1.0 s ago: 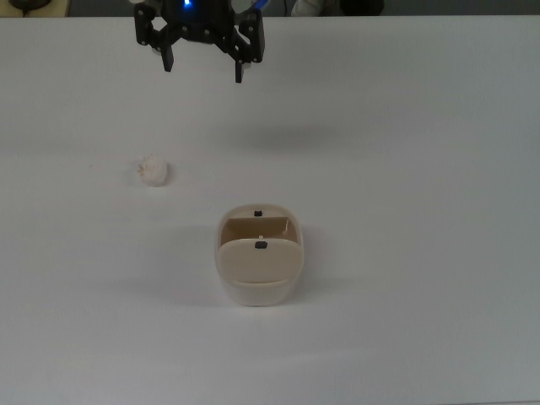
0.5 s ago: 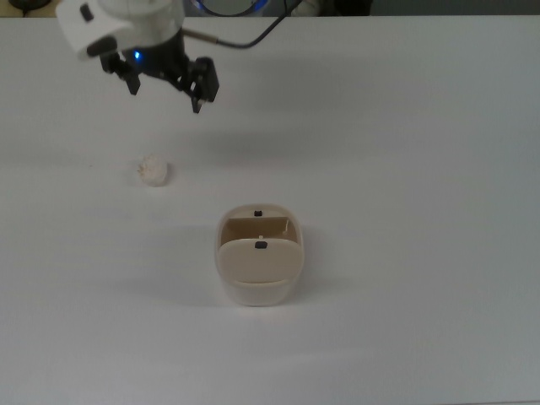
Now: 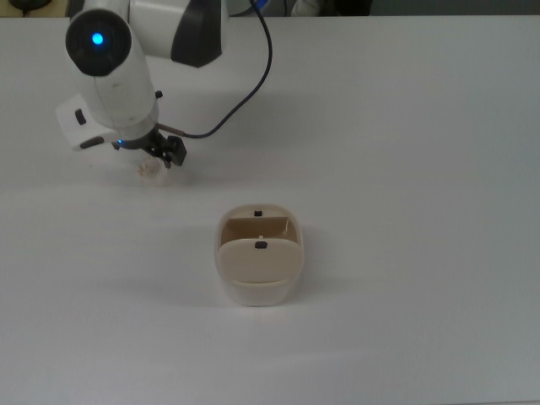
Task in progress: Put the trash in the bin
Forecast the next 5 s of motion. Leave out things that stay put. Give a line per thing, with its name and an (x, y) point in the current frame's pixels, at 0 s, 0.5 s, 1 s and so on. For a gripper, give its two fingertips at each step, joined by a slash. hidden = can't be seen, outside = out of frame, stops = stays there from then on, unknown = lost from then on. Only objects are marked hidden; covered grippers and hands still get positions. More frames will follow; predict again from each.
crumpled white paper ball: (153, 170) (153, 170) (142, 167) (155, 176) (211, 200) hidden hidden hidden hidden hidden hidden
gripper: (121, 145)/(168, 163) (127, 157)/(168, 171) (135, 164)/(156, 171) (131, 152)/(153, 157) (195, 189)/(219, 190) (228, 221)/(269, 218) (204, 193)/(261, 193) (177, 93)/(236, 106) (148, 45)/(212, 57) stops

